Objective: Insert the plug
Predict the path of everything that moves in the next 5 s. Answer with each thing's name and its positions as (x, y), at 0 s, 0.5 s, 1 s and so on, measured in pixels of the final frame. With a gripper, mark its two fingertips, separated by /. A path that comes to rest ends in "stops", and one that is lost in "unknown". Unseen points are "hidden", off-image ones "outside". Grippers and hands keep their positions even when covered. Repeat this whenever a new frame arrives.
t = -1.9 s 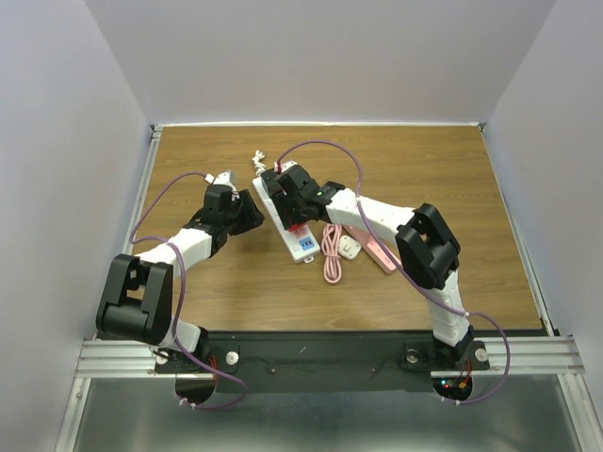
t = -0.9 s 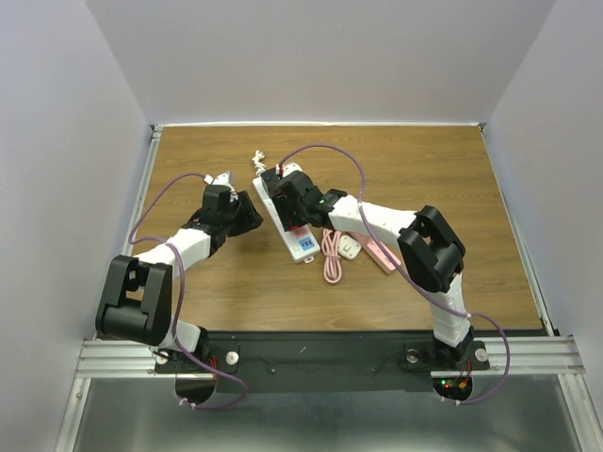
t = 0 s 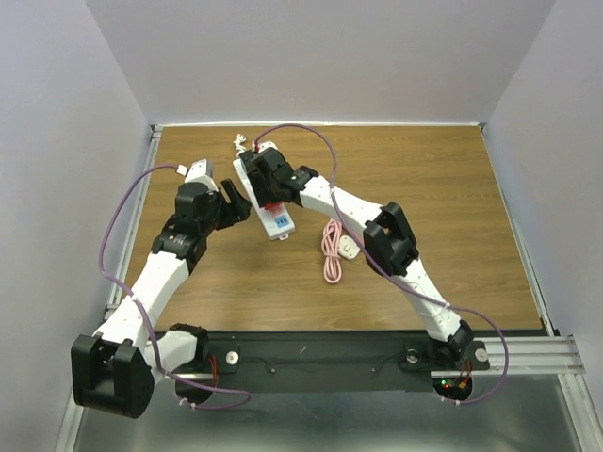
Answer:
coiled pink cord: (332, 250) (332, 250) (332, 250) (332, 250) (324, 246) (313, 231) (310, 229) stops
robot's left gripper: (228, 210)/(249, 203) (253, 219)/(276, 217) (303, 250)/(329, 254) (316, 260)/(343, 267) (293, 264)/(320, 271) (258, 246)/(287, 246) (268, 235)/(297, 239) (322, 246)/(350, 256) (337, 242)/(362, 258) (336, 245)/(360, 261) (335, 244)/(356, 259)
robot's right gripper: (259, 201)/(277, 193) (261, 186)/(289, 177) (334, 174)/(366, 172) (360, 200)/(393, 199) (360, 204)/(393, 204) (361, 208)/(393, 208) (363, 208)/(396, 208) (373, 201)/(406, 203) (379, 196)/(412, 199) stops

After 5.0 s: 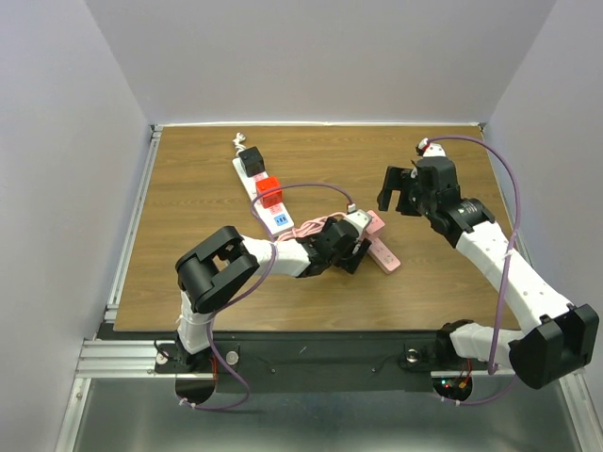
white plug adapter: (350, 249) hidden (346, 247) (350, 248) (351, 249) (352, 250) (352, 250) (367, 223) (380, 221) (391, 227) (402, 232)
robot's left gripper: (335, 244)/(356, 259) (334, 250)/(352, 263) (333, 240)/(351, 255) (335, 242)/(353, 258) (337, 242)/(355, 258) (338, 244)/(356, 260) (336, 245)/(354, 260) (315, 239)/(342, 256) (305, 232)/(331, 242) (335, 231)/(359, 241) (346, 233)/(370, 242)
robot's right gripper: (380, 196)/(413, 200) (378, 198)/(409, 201) (350, 220)/(371, 219) (343, 236)/(358, 237) (341, 245)/(352, 246) (338, 250)/(346, 252) (340, 254)/(342, 254) (355, 225)/(357, 225) (380, 225)/(385, 225) (393, 232)/(398, 232) (395, 235)/(400, 235)

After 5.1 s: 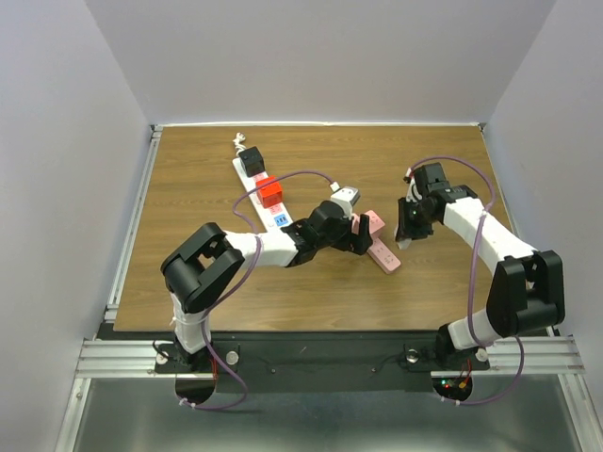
white plug adapter: (402, 236) (402, 242) (401, 246) (388, 250) (372, 252) (374, 246) (372, 248) (360, 233) (346, 217) (344, 226) (346, 233)
pink power strip: (372, 243) (371, 242) (370, 240) (362, 239) (351, 237) stops
pink cube adapter: (370, 226) (370, 224) (368, 222) (362, 221) (355, 221) stops
robot's left gripper: (346, 233)/(371, 241) (338, 237)/(365, 243) (327, 231)/(353, 233) (320, 225)/(346, 227) (313, 220)/(340, 221) (314, 237)/(340, 238) (332, 241)/(357, 242) (314, 250)/(339, 253) (330, 233)/(346, 251) (340, 233)/(348, 254) (347, 237)/(349, 246)
robot's right gripper: (396, 239)/(401, 239) (394, 242)/(399, 243) (393, 248)/(398, 248) (382, 251)/(387, 251) (364, 258)/(369, 257) (367, 247)/(372, 247) (363, 250)/(368, 250) (357, 234)/(361, 234) (338, 222)/(340, 222) (338, 232)/(339, 232) (339, 238)/(340, 238)

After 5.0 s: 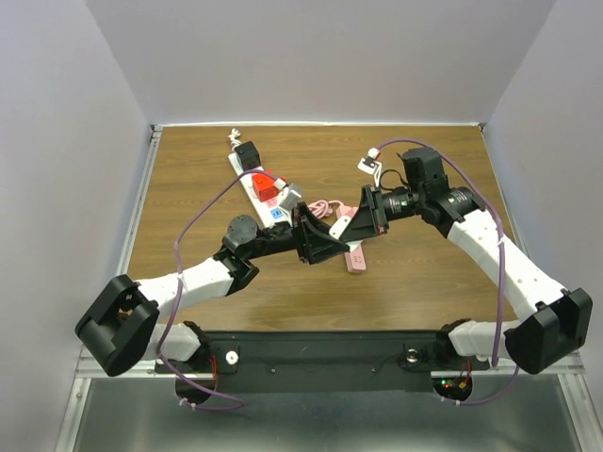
white plug adapter: (346, 233) (348, 233) (352, 230) (355, 222) (366, 214) (372, 227) (378, 240) hidden hidden hidden hidden
robot's left gripper: (347, 237)/(349, 246) (350, 241)/(351, 247) (353, 241)/(355, 245) (348, 240)/(356, 249) (333, 244)/(346, 249) (338, 238)/(351, 238) (347, 240)/(353, 241) stops
robot's right gripper: (339, 238)/(340, 238) (342, 239)/(343, 238) (346, 236)/(347, 234) (347, 227)/(349, 226) (359, 220)/(363, 219) (368, 236)/(373, 236) (370, 243)/(374, 243) (371, 252)/(376, 252) (365, 258)/(370, 257) (366, 251)/(372, 250) (360, 247)/(365, 246)

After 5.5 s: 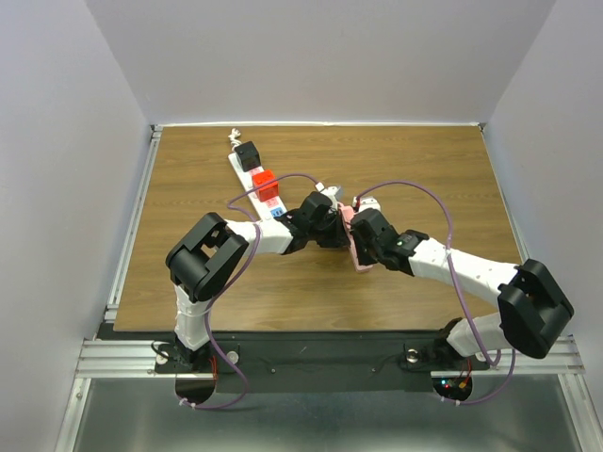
robot's right gripper: (359, 253)/(364, 251) (361, 253)/(366, 251) (358, 256)/(363, 254) (357, 256)/(362, 254) (356, 257)/(361, 255) (355, 257)/(361, 255) (355, 258)/(360, 256) (355, 258)/(360, 257) (355, 258)/(360, 257) (350, 261)/(355, 260) (348, 260)/(354, 259)

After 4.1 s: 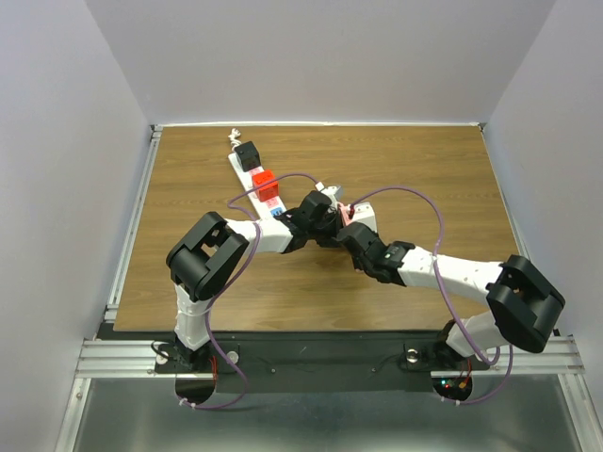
robot's left gripper: (350, 244)/(350, 244) (350, 244)/(350, 244) (350, 243)/(350, 243) (352, 243)/(352, 243) (354, 242)/(354, 242) (342, 238)/(347, 238) (322, 209)/(334, 209) (310, 207)/(324, 207) (265, 203)/(284, 200) (206, 192)/(232, 183) (187, 199)/(215, 187)
robot's right gripper: (355, 259)/(360, 257) (348, 261)/(353, 260) (349, 260)/(354, 260) (354, 262)/(359, 262) (356, 261)/(362, 261) (356, 262)/(361, 262) (355, 260)/(360, 260) (352, 266)/(375, 265) (371, 235)/(404, 237) (410, 201)/(442, 210) (425, 188)/(456, 200)

